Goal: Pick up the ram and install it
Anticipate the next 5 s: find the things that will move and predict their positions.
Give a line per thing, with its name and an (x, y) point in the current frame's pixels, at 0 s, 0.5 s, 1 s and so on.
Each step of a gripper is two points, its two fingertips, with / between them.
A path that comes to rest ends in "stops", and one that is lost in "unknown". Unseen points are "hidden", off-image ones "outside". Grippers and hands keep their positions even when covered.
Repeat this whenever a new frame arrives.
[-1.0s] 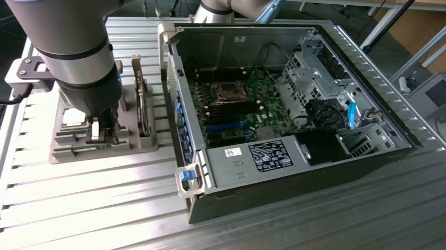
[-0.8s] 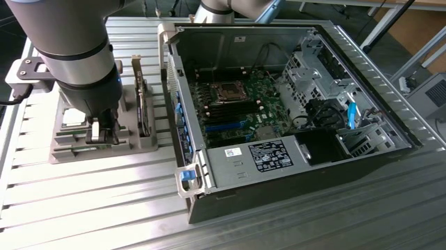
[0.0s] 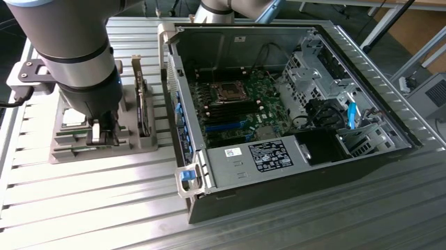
gripper: (115, 132)/(113, 143) (115, 132)/(114, 144) (115, 133)/(114, 144) (115, 134)/(114, 145) (115, 134)/(114, 145) (115, 135)/(114, 146) (116, 135)/(114, 147) (113, 135)/(111, 146) (110, 134)/(108, 145) (105, 133)/(103, 144) (102, 134)/(100, 145)

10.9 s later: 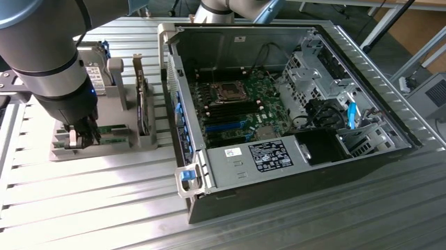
green RAM stick: (90, 144) (89, 143) (89, 143) (88, 142) (88, 140) (87, 139) (86, 136) (85, 135) (85, 134) stops
gripper: (94, 141)/(94, 142) (94, 140)/(94, 141) (94, 140)/(94, 141) (94, 139)/(93, 140) (93, 138)/(93, 139) (92, 136)/(92, 137) (91, 134)/(91, 135) (90, 132)/(90, 134) (90, 131)/(89, 132) stops

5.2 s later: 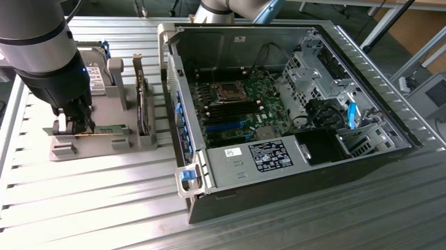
green RAM stick: (84, 131) (82, 128) (80, 125) (79, 123) (78, 121) (77, 119) (75, 116) (74, 114) (74, 112) (73, 111) (72, 109)
gripper: (88, 129)/(88, 130) (87, 126)/(87, 127) (86, 123)/(85, 124) (85, 120)/(85, 122) (84, 120)/(84, 121) (82, 115)/(82, 116) (82, 114)/(81, 115) (81, 112)/(81, 113) (80, 110)/(80, 111) stops

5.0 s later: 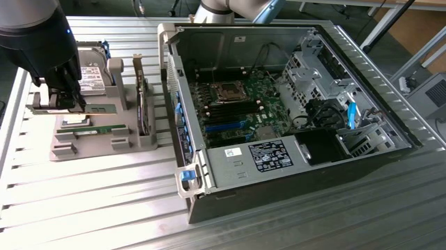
green RAM stick: (72, 109) (71, 108) (70, 106) (69, 103) (68, 101) (67, 99) (66, 97) (64, 94) (64, 92) stops
gripper: (79, 107)/(78, 108) (78, 105)/(78, 106) (77, 103)/(77, 104) (77, 101)/(76, 103) (76, 100)/(76, 101) (75, 97)/(75, 99) (73, 94)/(73, 95) (72, 92)/(72, 93) (72, 90)/(72, 91) (72, 89)/(71, 90) (71, 87)/(70, 88)

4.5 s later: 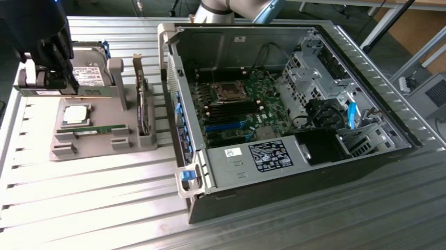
green RAM stick: (63, 91) (62, 90) (61, 88) (60, 86) (59, 83) (58, 82) (56, 84) (54, 86) (51, 83) (47, 77) (60, 76)
gripper: (72, 89)/(71, 90) (71, 87)/(70, 88) (70, 85)/(70, 87) (70, 84)/(70, 85) (69, 82)/(69, 83) (67, 79)/(67, 80) (66, 79)/(66, 80) (65, 82)/(65, 83) (61, 78)/(61, 79) (58, 73)/(58, 74) (69, 72)/(69, 74)

